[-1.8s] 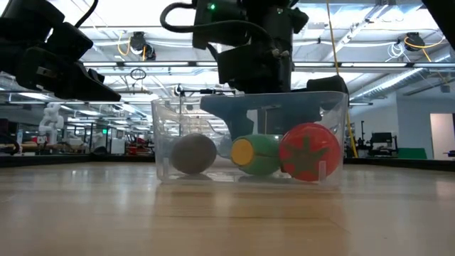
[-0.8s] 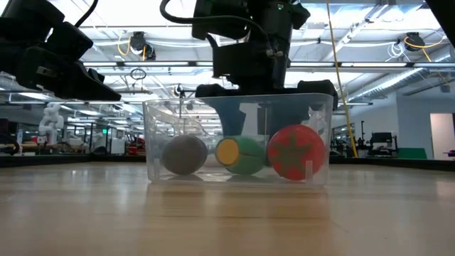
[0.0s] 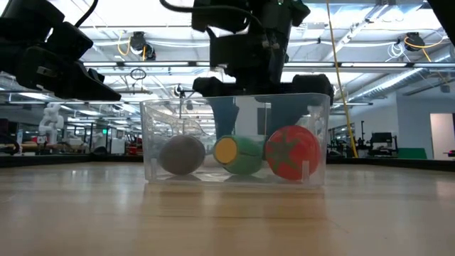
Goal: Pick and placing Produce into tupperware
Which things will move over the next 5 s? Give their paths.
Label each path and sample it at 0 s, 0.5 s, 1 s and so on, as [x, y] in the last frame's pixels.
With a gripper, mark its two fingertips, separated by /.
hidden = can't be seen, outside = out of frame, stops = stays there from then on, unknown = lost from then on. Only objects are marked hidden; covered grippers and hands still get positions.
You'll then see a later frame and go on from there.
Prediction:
robot's right gripper: [263, 158]/[225, 149] [257, 129]/[220, 125] [240, 96]/[212, 96] [225, 96]/[224, 96] [237, 77]/[237, 77] [276, 63]/[276, 63] [287, 4]/[287, 4] outside outside outside outside

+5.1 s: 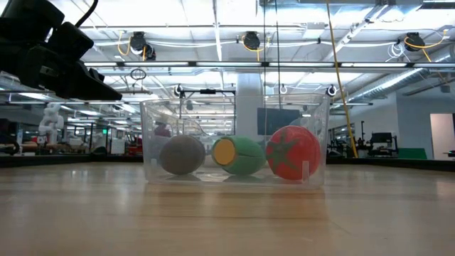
robot's left gripper: [121, 98]/[120, 98] [126, 87]/[124, 87] [133, 61]/[132, 60] [134, 52]/[133, 51] [135, 55]/[135, 54] [137, 72]/[136, 71] [131, 55]/[129, 54] [128, 68]/[127, 68] [120, 40]/[118, 40] [116, 55]/[115, 54] [116, 75]/[115, 74]
robot's right gripper: outside outside [380, 8]/[380, 8] [369, 8]/[369, 8] [359, 33]/[359, 33] [350, 58]/[350, 58] [351, 62]/[351, 62] [352, 67]/[352, 67] [351, 60]/[351, 60] [352, 64]/[352, 64] [348, 72]/[348, 72]

